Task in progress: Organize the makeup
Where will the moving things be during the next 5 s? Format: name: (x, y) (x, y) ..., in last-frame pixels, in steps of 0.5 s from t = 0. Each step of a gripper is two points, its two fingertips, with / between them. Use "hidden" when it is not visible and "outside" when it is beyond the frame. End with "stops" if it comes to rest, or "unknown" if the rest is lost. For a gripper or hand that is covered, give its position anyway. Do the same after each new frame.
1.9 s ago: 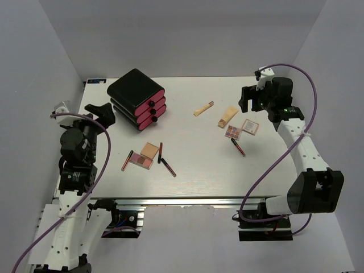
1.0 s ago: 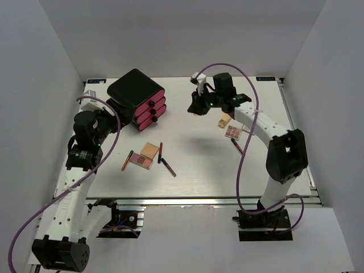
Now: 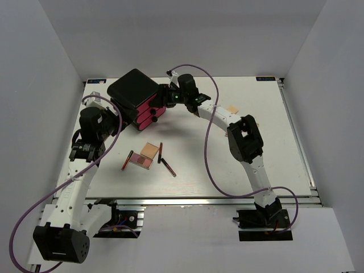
pink drawer with black knob: (138, 93) (138, 93) (139, 94) (142, 98) (150, 105) (153, 106) stops
orange-red lip gloss: (127, 160) (127, 160) (127, 160) (127, 160) (127, 160) (127, 160) (126, 159) (135, 137) hidden hidden hidden
robot's left gripper: (125, 121)/(137, 111) (124, 123)/(137, 113) (123, 134)/(136, 124) (118, 151)/(130, 141) (119, 158)/(127, 153) (121, 163)/(129, 159) (125, 162)/(127, 161) (131, 138)/(134, 137) (154, 105)/(156, 105) (149, 104)/(159, 105) (146, 114)/(150, 113)
robot's right gripper: (149, 105)/(156, 104) (149, 103)/(155, 103) (149, 102)/(152, 102) (156, 109)/(160, 108) (162, 118)/(170, 117) (167, 119)/(176, 116) (178, 113)/(187, 112) (188, 131)/(188, 130) (194, 148)/(195, 144) (207, 140)/(212, 135) (228, 138)/(232, 134)

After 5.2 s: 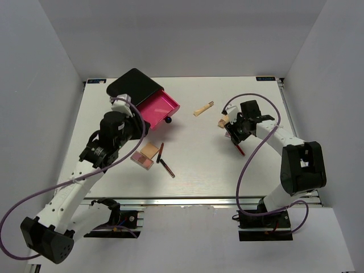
red lip gloss with black cap: (238, 147) (240, 146) (237, 147) (222, 148) hidden hidden (162, 119) (162, 120) (162, 120) hidden hidden
red lip gloss with black cap: (160, 153) (160, 153) (160, 153) (160, 153) (160, 153) (160, 153) (160, 153) hidden (163, 153) hidden (169, 131)
dark red lip gloss with black cap: (167, 168) (167, 168) (167, 168) (167, 168) (167, 168) (167, 168) (167, 168) (167, 168) (170, 167) (174, 165) (177, 164)
robot's left gripper: (143, 124)/(149, 123) (141, 138)/(150, 136) (142, 144)/(150, 142) (142, 149)/(150, 147) (141, 151)/(149, 149) (142, 152)/(151, 150) (154, 155)/(160, 155) (158, 152)/(165, 152) (159, 153)/(163, 153) (167, 148)/(169, 148) (170, 127)/(172, 128)
robot's right gripper: (233, 140)/(239, 135) (237, 147)/(243, 142) (237, 146)/(238, 145) (211, 142)/(211, 141) (164, 107)/(163, 105) (154, 112)/(154, 104) (169, 100)/(173, 91) (195, 119)/(200, 112) (203, 120)/(208, 113) (204, 135)/(208, 126) (204, 143)/(209, 134)

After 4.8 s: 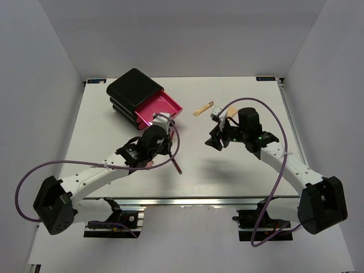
red lip gloss with black cap: (171, 141) (167, 121) (163, 119) (162, 119) (162, 119) (162, 119) (162, 119) hidden hidden hidden (162, 120)
dark red lip gloss with black cap: (176, 164) (177, 163) (177, 163) (176, 164) (173, 165) (178, 165) (181, 161) hidden hidden hidden (159, 115)
robot's left gripper: (169, 142)/(171, 142) (162, 117)/(164, 118) (150, 110)/(159, 114) (142, 102)/(158, 104) (122, 129)/(139, 123) (118, 142)/(133, 133) (127, 152)/(140, 143) (132, 154)/(144, 144) (133, 154)/(145, 144) (133, 148)/(145, 139) (138, 101)/(142, 100)
robot's right gripper: (205, 142)/(209, 133) (202, 149)/(205, 140) (191, 162)/(195, 152) (176, 165)/(182, 156) (170, 166)/(176, 158) (175, 163)/(176, 162) (182, 168)/(182, 166) (165, 130)/(164, 128) (154, 115)/(154, 114) (156, 117)/(155, 108) (171, 92)/(171, 92)

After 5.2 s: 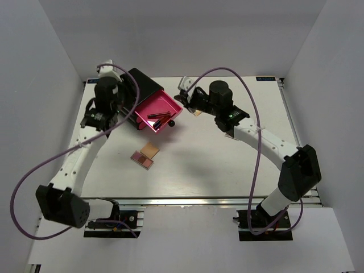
black drawer organizer: (136, 99) (136, 99) (135, 97) (131, 92) (129, 91) (129, 90) (129, 90) (129, 90) (131, 90) stops
pink drawer with black knob: (156, 109) (156, 109) (155, 105) (151, 99) (148, 95) (148, 95) (148, 95) (148, 95) (151, 95) (152, 95) (142, 88)
pink drawer with black knob: (140, 102) (140, 102) (138, 99) (135, 95) (133, 93) (133, 93) (133, 93) (133, 93) (135, 93) (136, 93) (138, 93)
orange-red lip gloss: (163, 121) (163, 121) (162, 117) (159, 110) (154, 105) (153, 104) (153, 104) (153, 104) (156, 104) (159, 102) hidden
red lip gloss with black cap: (162, 120) (162, 120) (162, 116) (158, 109) (154, 104) (152, 104) (152, 104) (153, 103) (156, 103) (158, 102) hidden
red lip gloss with black cap: (162, 120) (162, 120) (161, 115) (158, 108) (153, 103) (152, 102) (152, 102) (152, 102) (154, 102) (158, 101) hidden
dark red lip gloss with black cap: (159, 115) (159, 117) (159, 113) (156, 107) (151, 102) (150, 101) (150, 101) (150, 101) (153, 101) (156, 100) hidden
robot's left gripper: (127, 92)/(137, 88) (107, 78)/(119, 70) (109, 78)/(122, 73) (116, 79)/(128, 76) (117, 79)/(130, 77) (100, 67)/(115, 62) (99, 76)/(114, 71) (101, 76)/(116, 73) (106, 77)/(119, 75) (108, 79)/(121, 78) (109, 80)/(122, 78)
robot's right gripper: (174, 98)/(174, 98) (180, 134)/(180, 134) (170, 126)/(170, 126) (162, 118)/(162, 118) (155, 110)/(155, 110) (157, 114)/(158, 114) (157, 113)/(158, 113) (158, 112)/(158, 112) (158, 112)/(158, 112) (162, 112)/(162, 112) (155, 94)/(156, 94)

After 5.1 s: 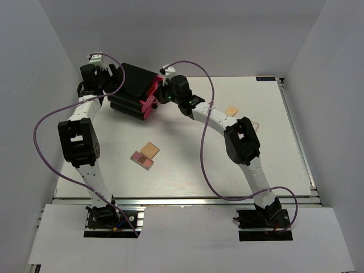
black drawer organizer: (134, 91) (134, 91) (135, 91) (135, 91) (135, 91) (135, 91) (134, 96) (133, 102) (133, 105) stops
pink drawer with black knob: (140, 88) (136, 85) (137, 85) (137, 85) (137, 85) (137, 85) (136, 90) (135, 96) (134, 99) stops
pink drawer with black knob: (138, 93) (138, 93) (139, 93) (139, 93) (139, 93) (139, 93) (138, 99) (137, 104) (140, 111) (145, 115) (148, 117)
robot's left gripper: (109, 80)/(123, 78) (110, 80)/(124, 79) (111, 81)/(125, 79) (112, 81)/(125, 79) (112, 81)/(126, 79) (112, 81)/(126, 79) (115, 84)/(128, 83) (110, 89)/(124, 89) (108, 89)/(123, 87) (98, 94)/(114, 88) (91, 105)/(106, 95)
robot's right gripper: (154, 95)/(155, 94) (146, 101)/(150, 98) (168, 94)/(173, 89) (156, 101)/(161, 94) (152, 100)/(158, 92) (153, 100)/(156, 95) (157, 107)/(160, 102) (149, 113)/(152, 109) (153, 123)/(157, 119) (158, 128)/(162, 124) (159, 137)/(167, 127)

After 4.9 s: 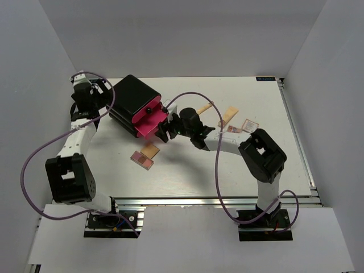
wide beige cosmetic tube: (228, 117) (228, 117) (228, 117) (228, 117) (228, 117) (224, 116) (190, 117) (164, 119) (150, 125) stops
robot's left gripper: (93, 101)/(108, 93) (99, 123)/(101, 120) (122, 174)/(126, 156) (126, 166)/(135, 149) (120, 141)/(132, 128) (124, 134)/(137, 123) (123, 129)/(137, 119) (119, 129)/(133, 119) (117, 131)/(131, 121) (116, 130)/(130, 120) (129, 134)/(133, 131)
robot's right gripper: (155, 133)/(163, 124) (187, 143)/(192, 133) (210, 128)/(214, 125) (226, 115)/(236, 115) (222, 116)/(232, 121) (221, 118)/(226, 120) (202, 112)/(204, 111) (165, 121)/(164, 117) (157, 122)/(154, 115) (161, 110)/(160, 106) (195, 88)/(205, 83)

